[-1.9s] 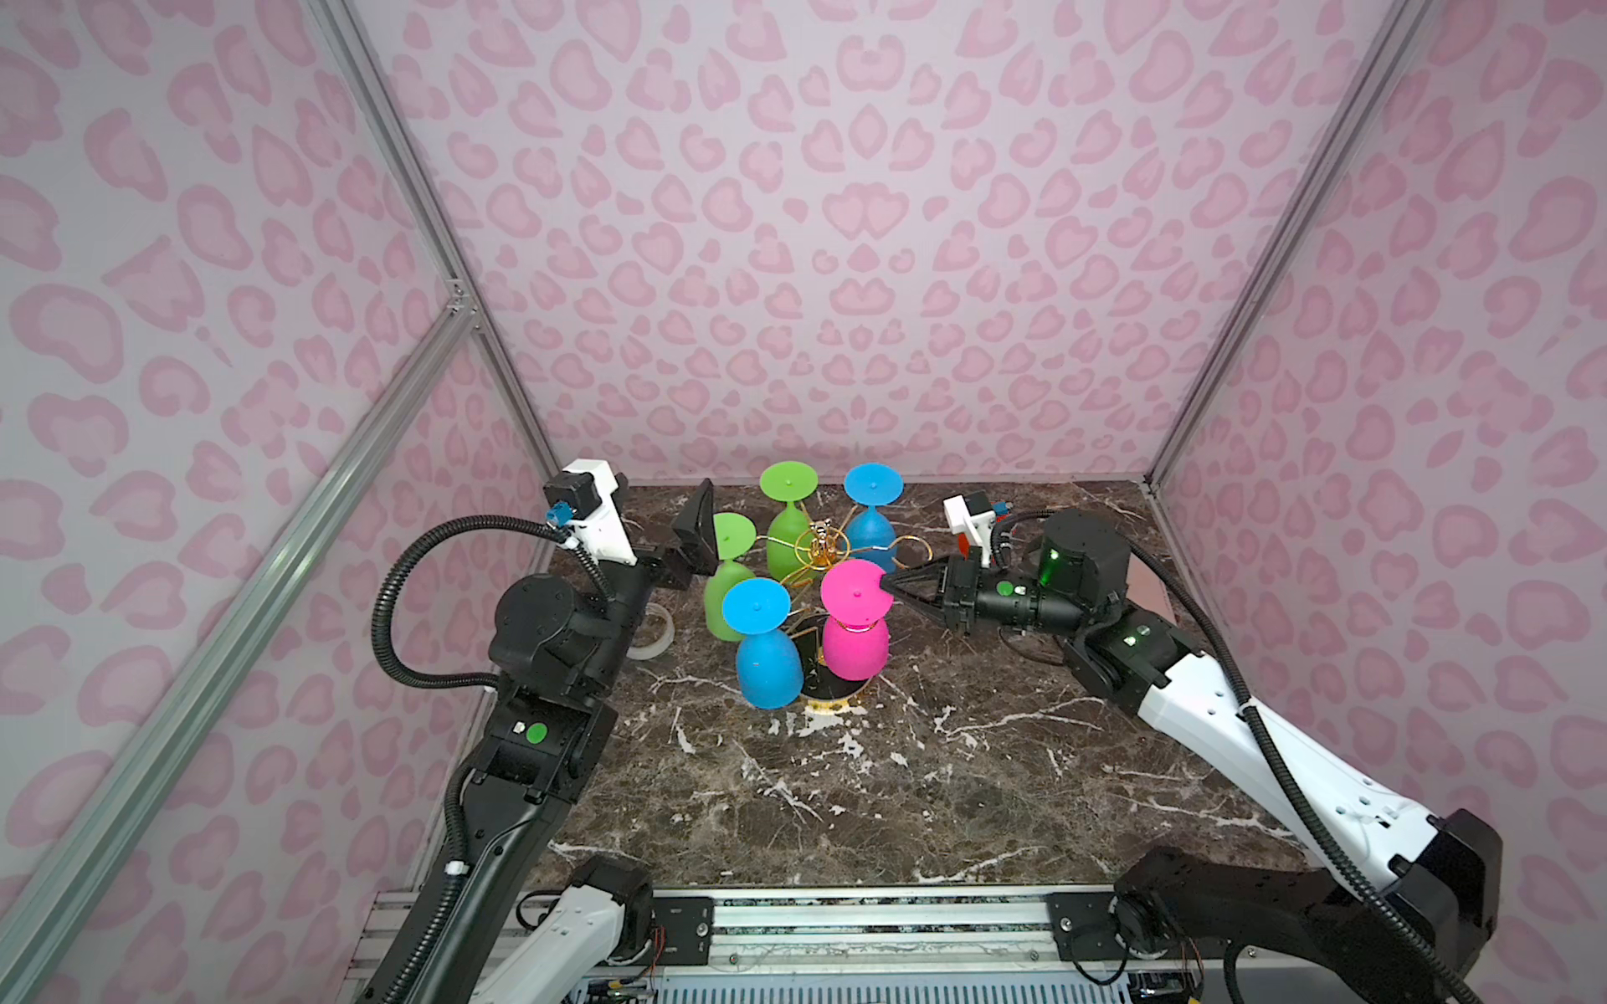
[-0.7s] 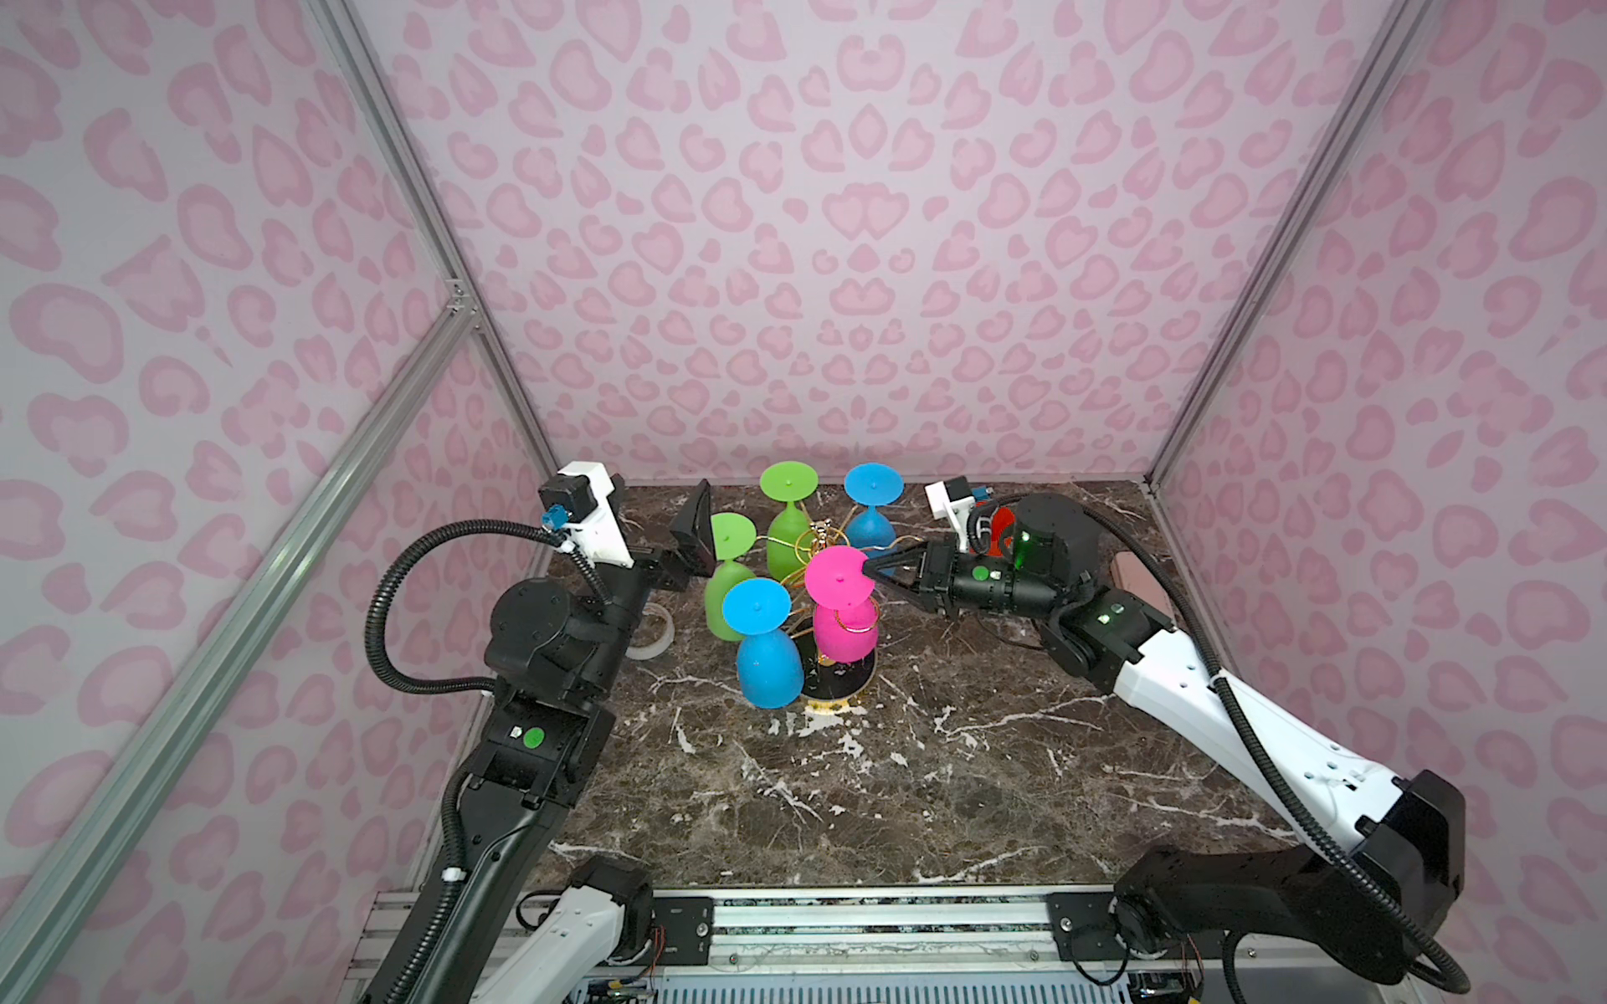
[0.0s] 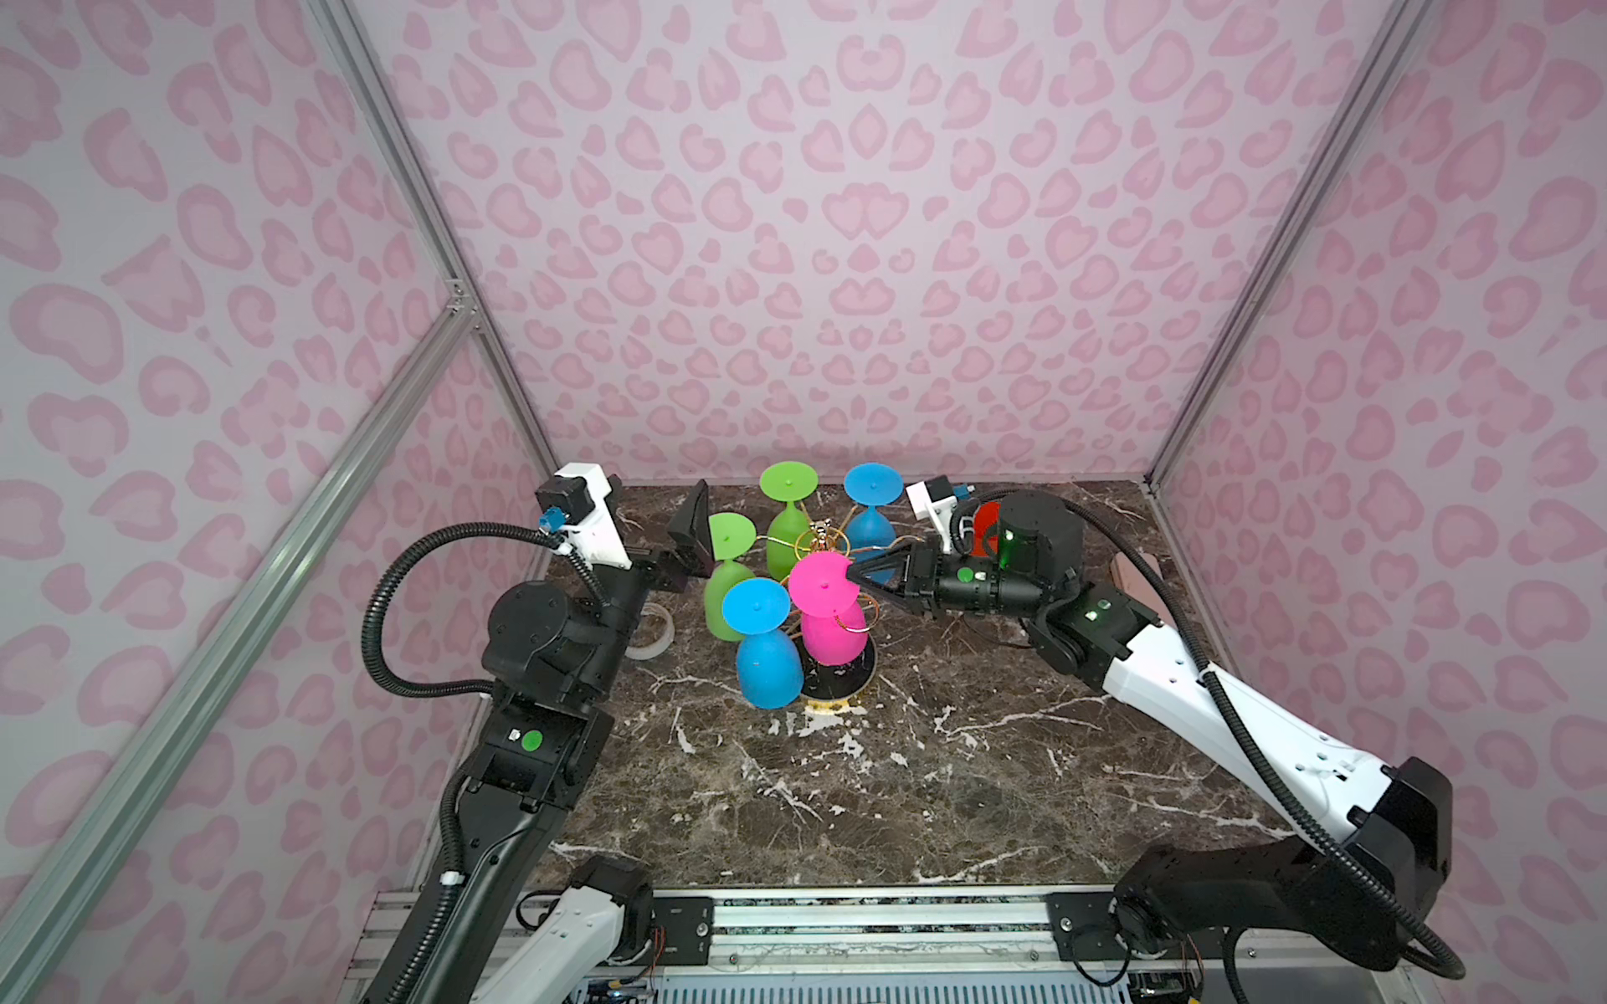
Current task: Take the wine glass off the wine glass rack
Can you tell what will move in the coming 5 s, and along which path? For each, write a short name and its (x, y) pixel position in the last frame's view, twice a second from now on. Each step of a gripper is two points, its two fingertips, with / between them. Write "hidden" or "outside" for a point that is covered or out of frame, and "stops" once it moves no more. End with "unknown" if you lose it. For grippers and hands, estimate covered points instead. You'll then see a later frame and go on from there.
pink wine glass: (831, 612) (846, 650) (915, 656) (1002, 592) (1026, 453) (960, 389) (886, 388) (871, 388) (867, 383) stops
robot's left gripper: (619, 477)/(702, 483) (619, 477)/(702, 483) (620, 477)/(703, 483) (621, 474)/(703, 479) (660, 421)/(729, 426) (781, 381)/(803, 381) (826, 398)/(835, 395) (837, 403)/(844, 400) (846, 405)/(850, 403) (851, 383)/(851, 383) (854, 361)/(854, 360)
robot's right gripper: (847, 572)/(848, 573) (861, 609)/(862, 610) (927, 627)/(928, 628) (1045, 566)/(1045, 568) (1064, 433)/(1065, 433) (984, 375)/(985, 375) (905, 380)/(906, 379) (881, 395)/(882, 394) (877, 392)/(878, 391) (892, 427)/(921, 403) (906, 470)/(959, 420)

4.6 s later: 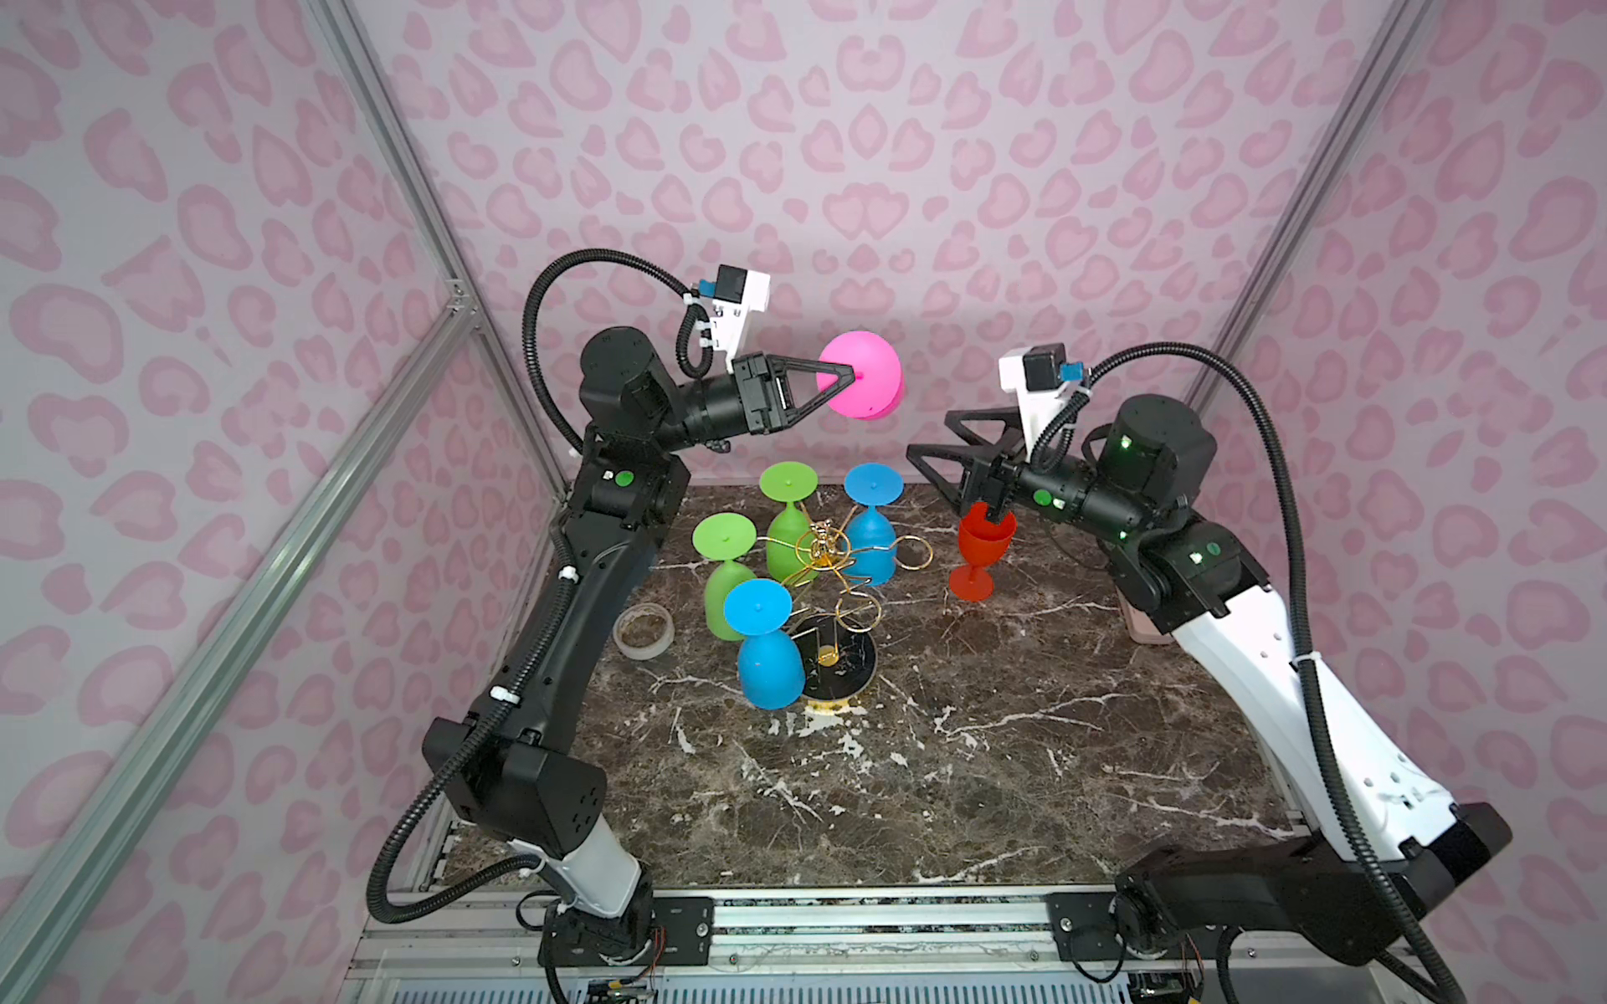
pink wine glass: (861, 376) (868, 374) (875, 372) (883, 376) (890, 379) (916, 364) (941, 348) (932, 393) (911, 430) (897, 446) (892, 451)
robot's left gripper: (851, 374)/(851, 374) (855, 361)/(856, 360) (862, 362)/(862, 361) (868, 364)/(869, 364) (873, 366)/(873, 365) (867, 358)/(868, 347) (810, 357)/(837, 375) (814, 366)/(846, 402) (838, 383)/(860, 422) (846, 394)/(862, 426) (853, 406)/(860, 419)
robot's right gripper: (909, 448)/(946, 418) (900, 460)/(954, 408) (862, 420)/(918, 359) (853, 407)/(909, 348) (858, 402)/(908, 350) (881, 398)/(930, 351) (911, 390)/(959, 355) (916, 438)/(961, 409) (897, 474)/(937, 443) (883, 487)/(920, 455) (875, 495)/(912, 463)

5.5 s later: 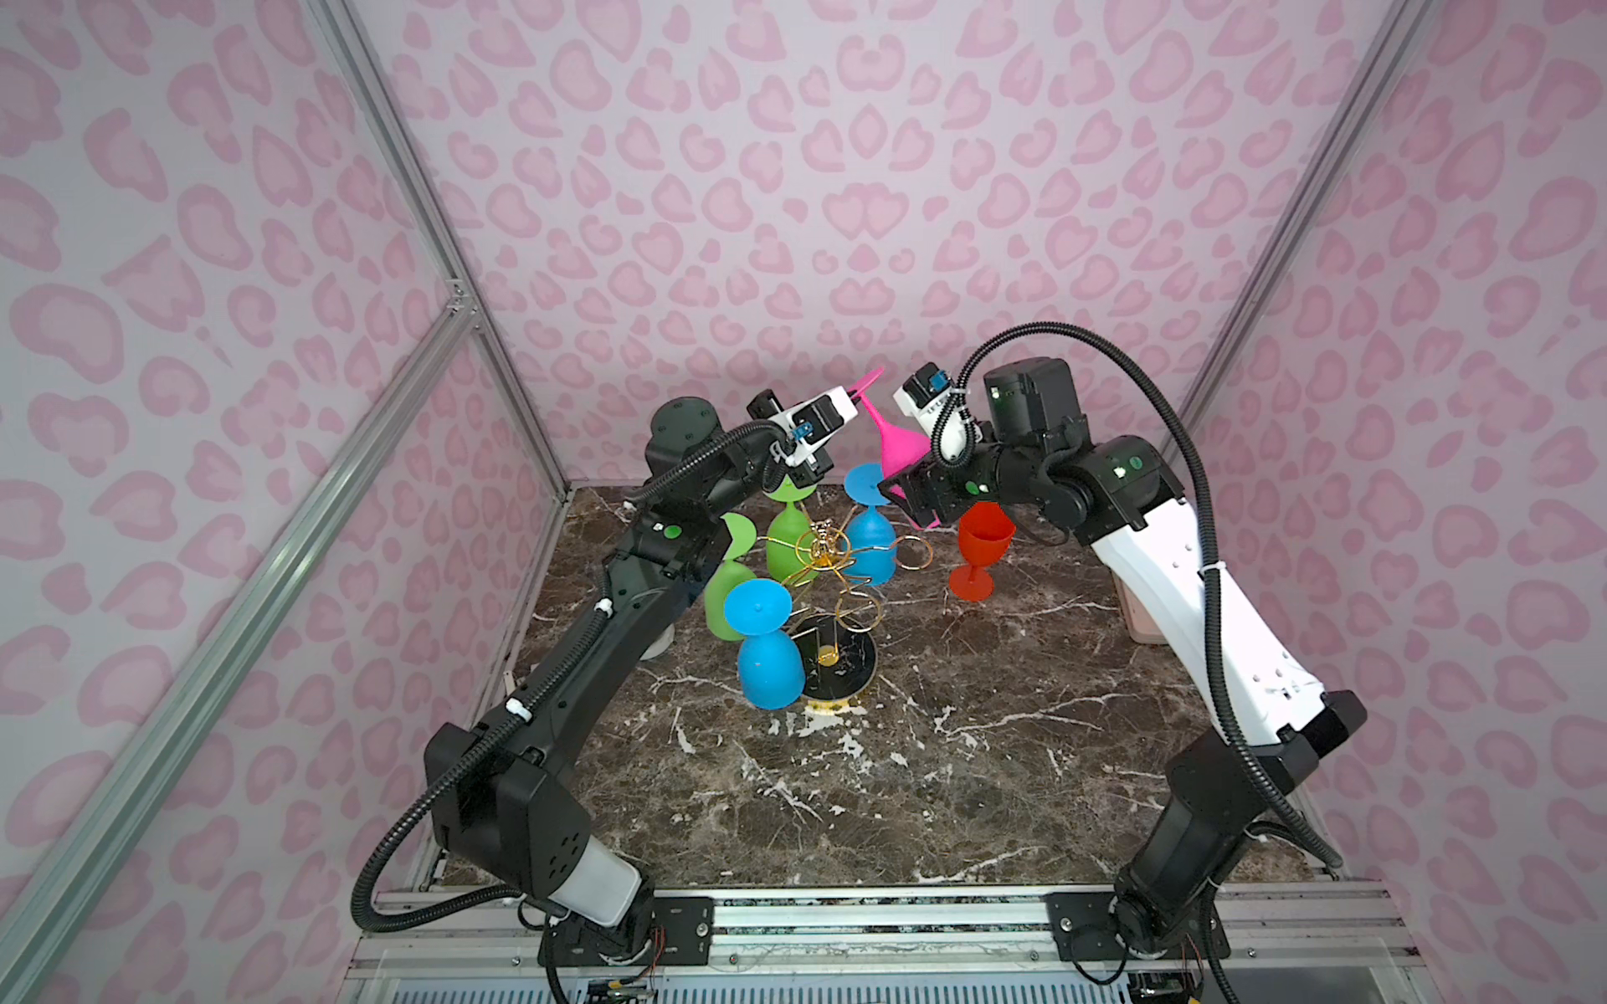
pink wine glass: (904, 449) (921, 437) (901, 402) (902, 399) (906, 399) (918, 384) (1016, 370) (1062, 420) (1042, 494) (1041, 524) (1037, 529)
robot's left gripper: (857, 395)/(859, 398) (850, 380)/(852, 383) (818, 359)/(821, 361) (821, 363)/(824, 365) (825, 366)/(827, 367) (820, 363)/(826, 368) (758, 339)/(823, 379) (666, 374)/(746, 400) (641, 403)/(723, 422) (651, 407)/(730, 428) (659, 408)/(736, 428)
robot's right gripper: (880, 489)/(923, 453) (916, 477)/(972, 436) (1007, 465)/(1051, 438) (965, 435)/(993, 417) (946, 394)/(961, 385) (951, 387)/(953, 386) (1065, 361)/(1067, 361) (1104, 411)/(1107, 411) (1077, 484)/(1079, 484) (1069, 512)/(1071, 511) (1063, 520)/(1067, 519)

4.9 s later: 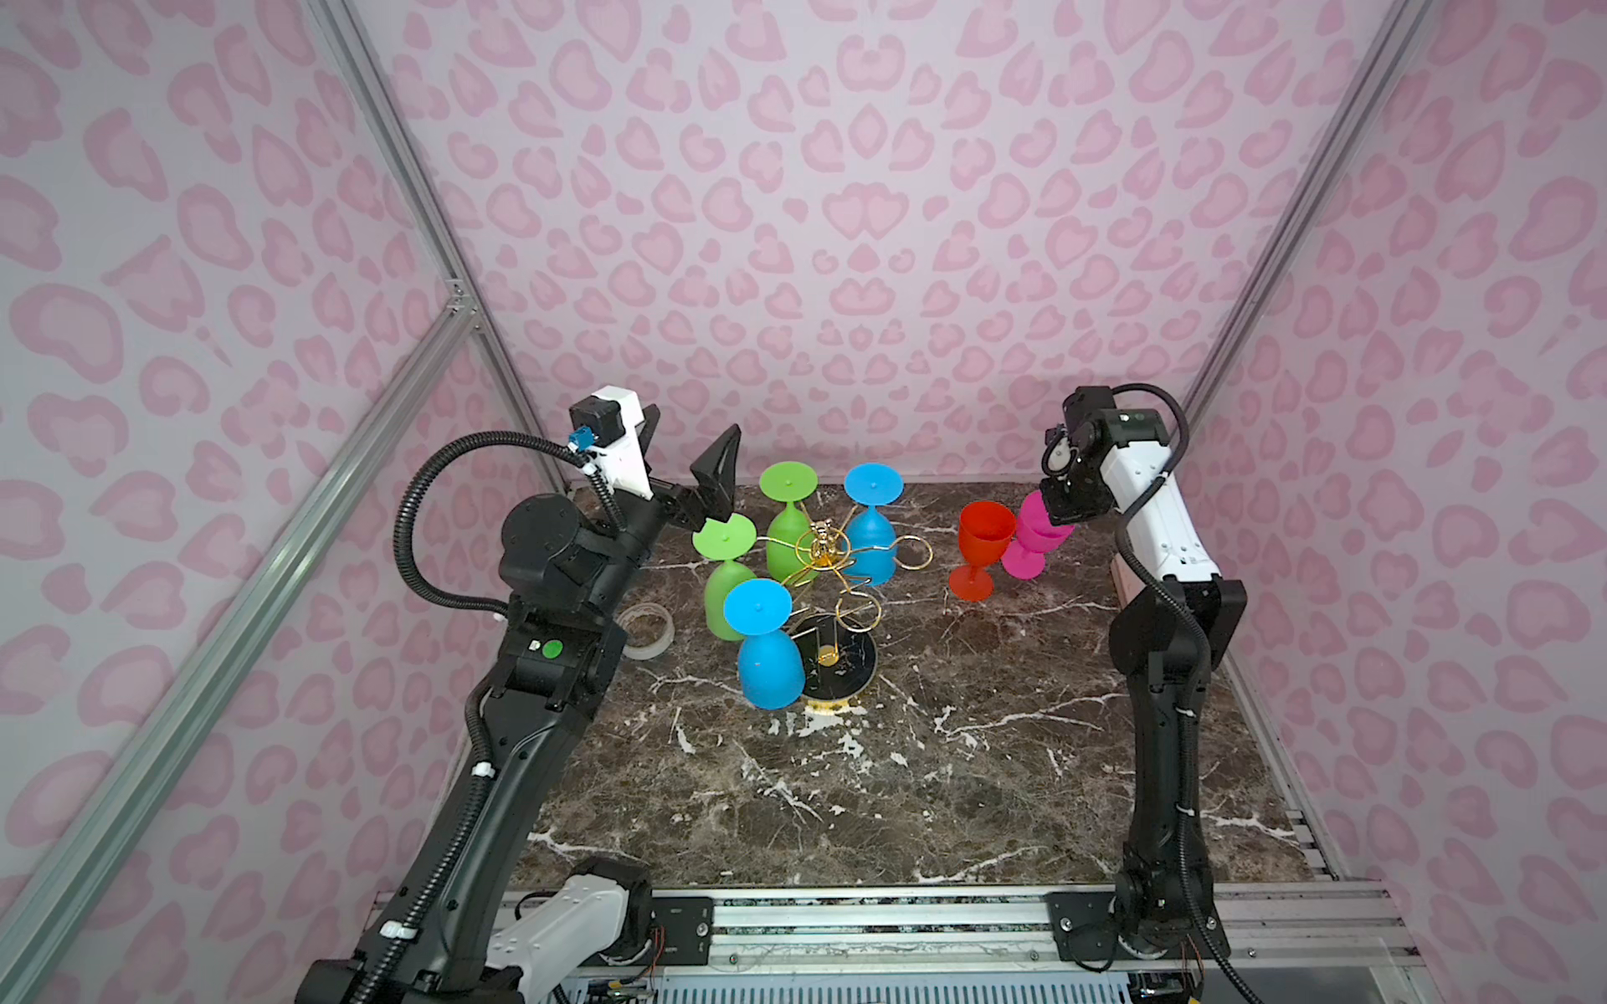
robot's left gripper: (659, 408)/(736, 428) (660, 408)/(736, 429) (652, 409)/(729, 427) (651, 497)/(711, 493) (688, 614)/(723, 603) (719, 647)/(740, 634) (733, 636)/(748, 623) (738, 633)/(747, 623) (740, 625)/(745, 618) stops
robot's right gripper: (1064, 520)/(1066, 520) (1055, 517)/(1073, 514) (1062, 471)/(1091, 470) (1058, 436)/(1111, 436) (971, 457)/(1031, 437) (950, 477)/(1011, 450) stops

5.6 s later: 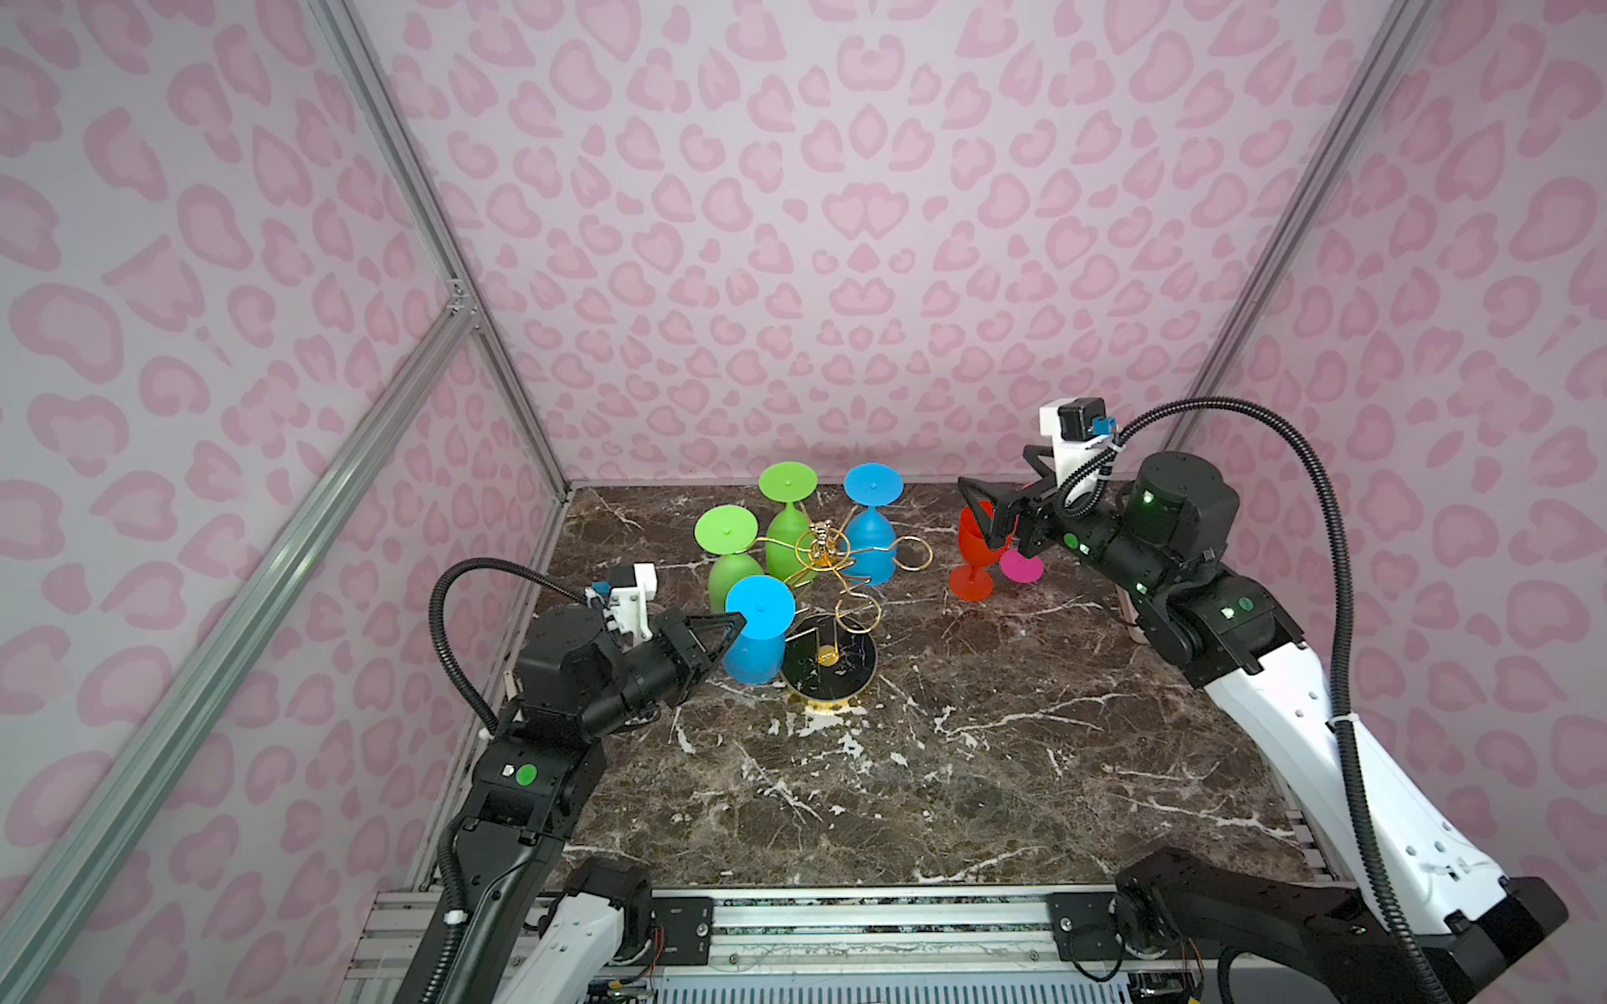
robot's left gripper: (741, 619)/(742, 617) (742, 616)/(743, 614) (743, 615)/(743, 613) (739, 613)/(740, 611) (740, 609)/(741, 607) (740, 605)/(741, 602) (745, 601)/(746, 599) (753, 595)/(754, 592) (756, 585)/(757, 582) stops

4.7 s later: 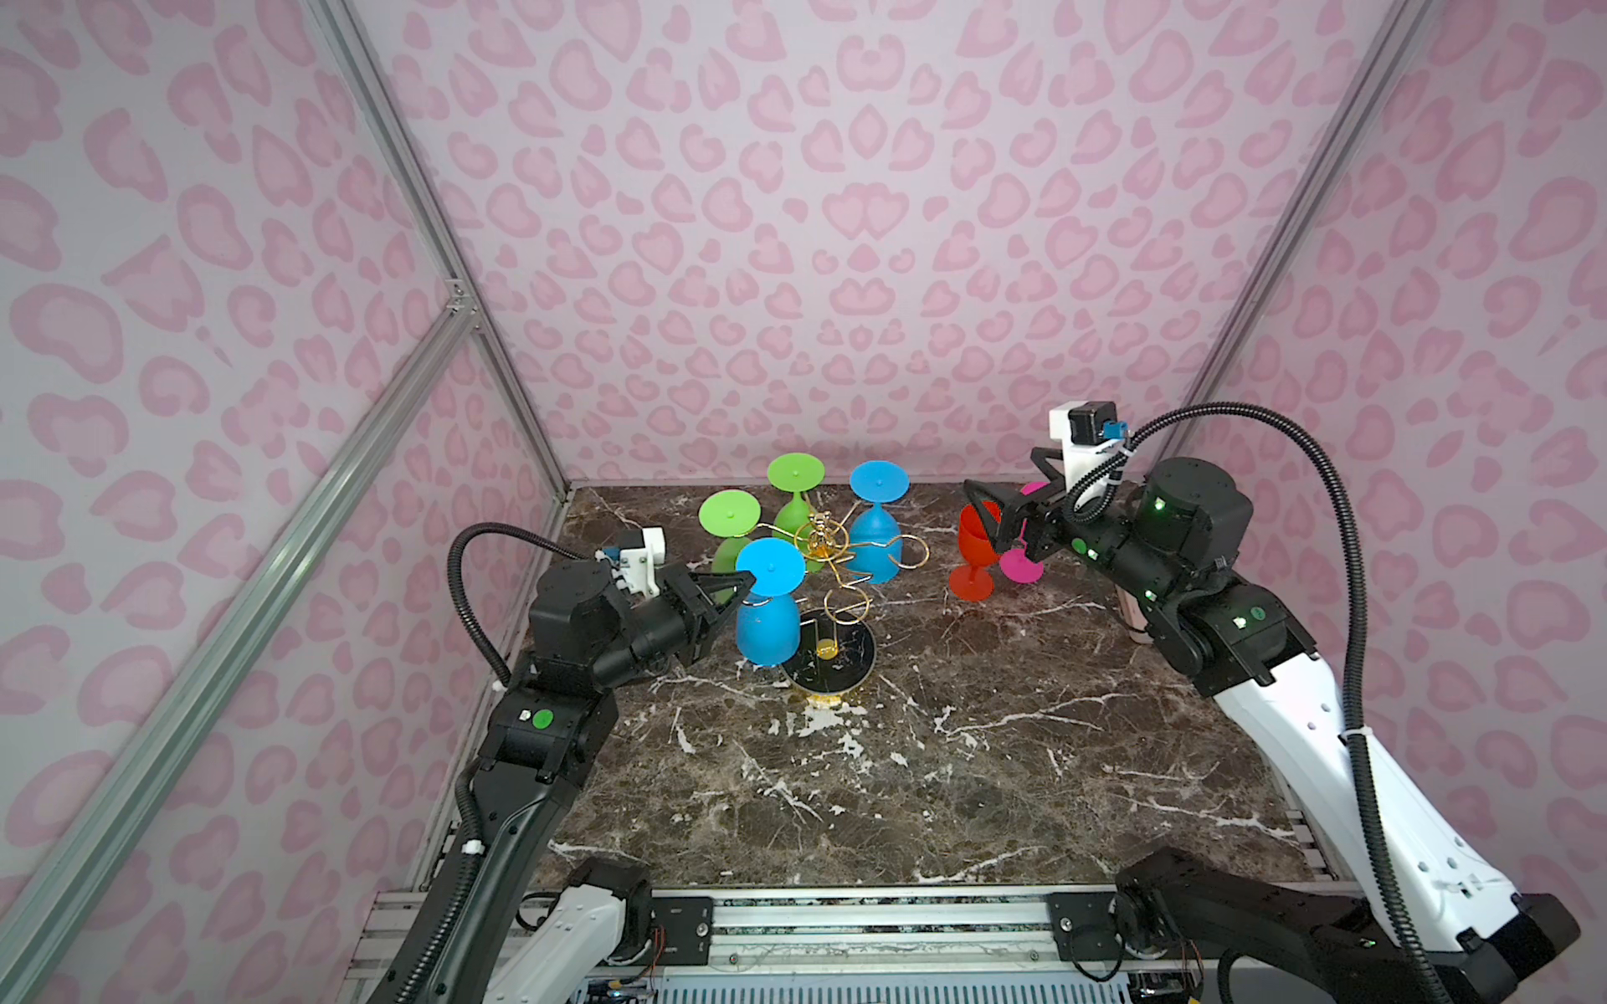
blue wine glass: (768, 605) (763, 608) (759, 609) (757, 605) (749, 602) (738, 602) (733, 602) (743, 607) (751, 600) (750, 592) (749, 584)
robot's left gripper: (750, 577)/(751, 575) (747, 587)/(747, 585) (743, 584)/(743, 582) (742, 577)/(743, 575) (732, 573)/(733, 571) (722, 582)/(723, 580) (716, 585)/(717, 582) (727, 585)/(727, 582) (739, 574)/(740, 572) (746, 563)/(746, 561) (742, 557)/(742, 555)

